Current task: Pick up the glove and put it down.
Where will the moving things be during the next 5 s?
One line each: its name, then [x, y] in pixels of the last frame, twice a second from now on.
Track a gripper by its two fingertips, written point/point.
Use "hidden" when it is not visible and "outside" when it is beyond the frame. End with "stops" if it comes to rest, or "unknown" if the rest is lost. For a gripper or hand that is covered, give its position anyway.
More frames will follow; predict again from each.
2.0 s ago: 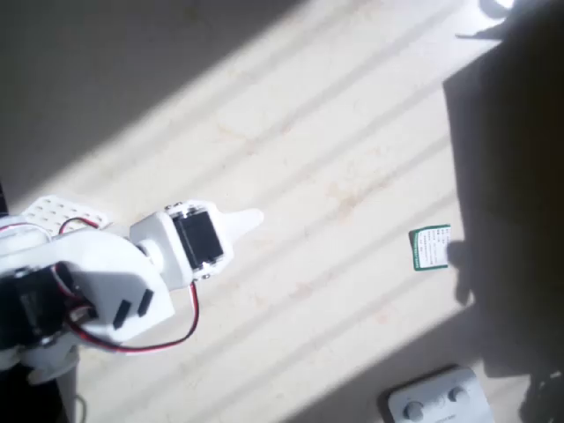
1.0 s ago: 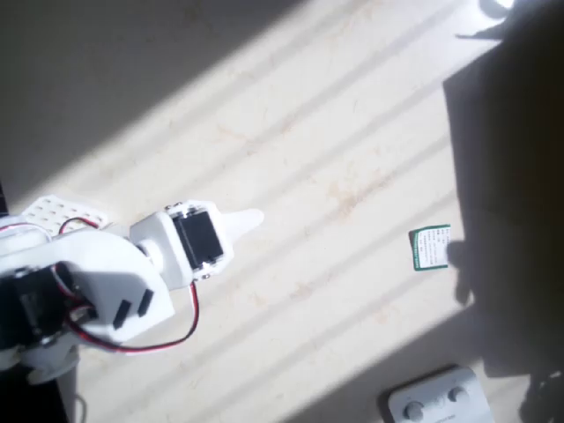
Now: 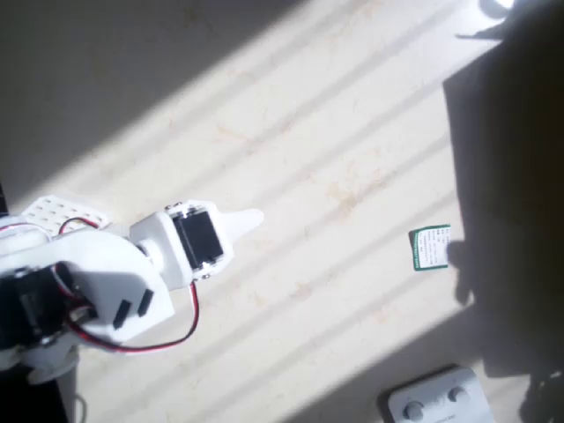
gripper: [255, 218]/[255, 218] [255, 218]/[255, 218] [255, 218]/[255, 218] [302, 215]/[302, 215] [402, 18]/[402, 17] outside outside outside outside outside outside

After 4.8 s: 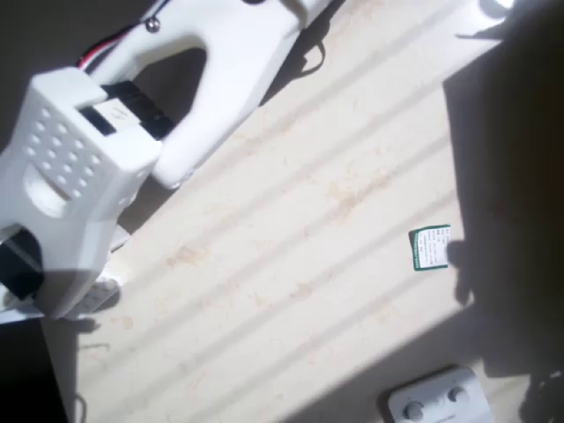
white work glove: hidden hidden hidden [488, 271] [479, 271] [475, 269] [477, 266] hidden hidden [477, 266] [477, 266]
gripper: outside outside [502, 215]/[507, 214] [472, 303]/[477, 303] [438, 294]/[442, 294] [441, 296]/[474, 292] [480, 319]/[536, 316] [494, 175]/[558, 146] [461, 147]/[508, 124] [425, 152]/[463, 133] [425, 152]/[435, 147]

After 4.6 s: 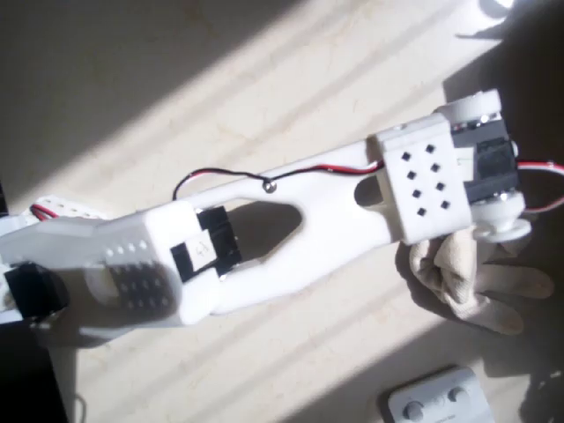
gripper: [425, 152]/[463, 133] [425, 152]/[426, 152] [425, 152]/[425, 152] [436, 149]/[437, 149] [485, 143]/[485, 143] [351, 187]/[352, 187] [268, 210]/[268, 210] [267, 210]/[267, 210] [257, 210]/[258, 209] [234, 215]/[234, 215] [231, 216]/[231, 216]

